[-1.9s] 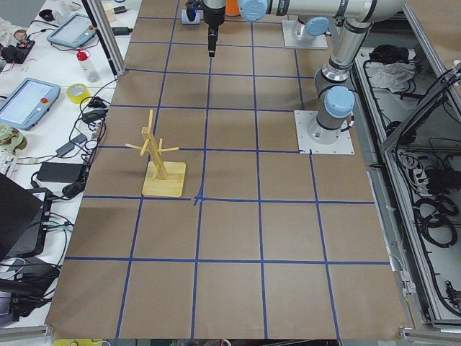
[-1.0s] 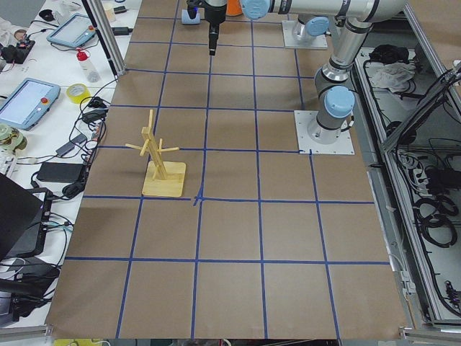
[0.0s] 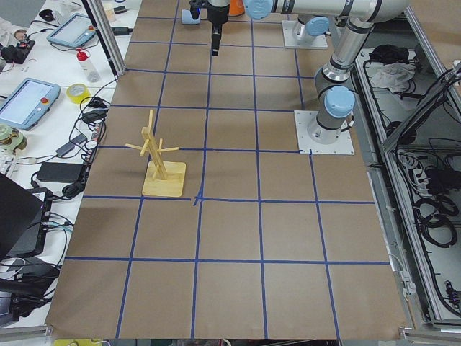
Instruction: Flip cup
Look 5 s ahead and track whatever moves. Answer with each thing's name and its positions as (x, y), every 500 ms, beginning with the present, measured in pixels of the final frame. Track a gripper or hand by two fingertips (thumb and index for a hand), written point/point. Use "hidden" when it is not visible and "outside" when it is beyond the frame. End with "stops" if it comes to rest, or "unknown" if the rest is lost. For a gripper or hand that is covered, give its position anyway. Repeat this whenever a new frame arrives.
light blue cup: (190, 17) (190, 17) (190, 17) (190, 17) (190, 17) (190, 17) (190, 17) (189, 17) (188, 17) (189, 34) (191, 51)
robot's right gripper: outside outside outside (189, 5)/outside (188, 15)/(188, 6) (188, 19)/(189, 11) (189, 22)/(189, 15) (189, 23)/(189, 16) (187, 24)/(186, 17) (189, 38)/(183, 31) (195, 56)/(183, 51)

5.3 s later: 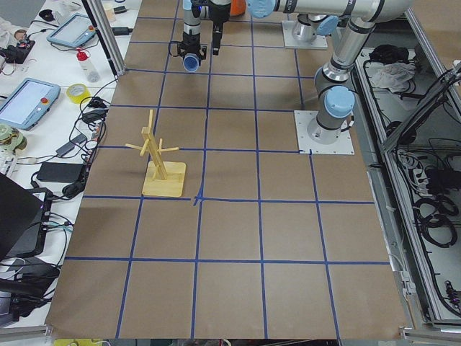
light blue cup: (192, 61) (195, 67) (198, 72) (201, 76) (201, 76) (201, 76) (201, 76) (201, 76) (201, 76) hidden hidden
robot's left gripper: (215, 56)/(217, 41) (215, 56)/(217, 41) (215, 56)/(217, 41) (215, 56)/(217, 41) (215, 56)/(217, 41) (216, 55)/(217, 41) (213, 57)/(215, 41) (206, 66)/(208, 48) (199, 71)/(200, 52) (197, 75)/(198, 57) (199, 79)/(199, 61)
robot's right gripper: (200, 66)/(186, 64) (207, 75)/(193, 75) (209, 78)/(195, 78) (209, 79)/(195, 79) (210, 77)/(194, 77) (207, 63)/(190, 61) (210, 29)/(193, 24) outside outside outside outside

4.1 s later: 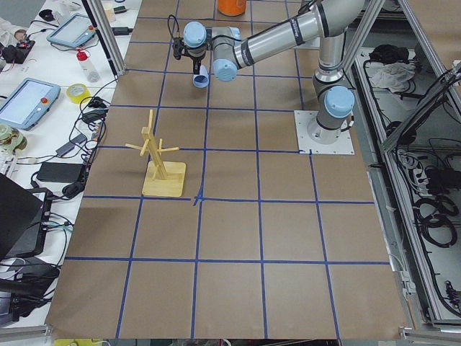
light blue cup: (201, 76) hidden hidden hidden hidden hidden hidden hidden (177, 101) (173, 111) (169, 119)
person's hand: (24, 37)/(26, 38) (24, 37)/(26, 38) (24, 37)/(26, 38) (24, 35)/(26, 36) (24, 30)/(27, 29) (25, 25)/(28, 23) (27, 18)/(31, 15) (32, 10)/(36, 8) (36, 2)/(40, 1) (42, 3)/(47, 1) (48, 4)/(53, 2)
robot's left gripper: (198, 70)/(199, 52) (198, 76)/(198, 58) (199, 80)/(199, 62) (201, 79)/(200, 62) (200, 73)/(199, 64) (197, 66)/(197, 65) (186, 60)/(186, 59) (185, 72)/(185, 71) (178, 94)/(178, 93) (171, 110)/(171, 109) (172, 112)/(173, 110)

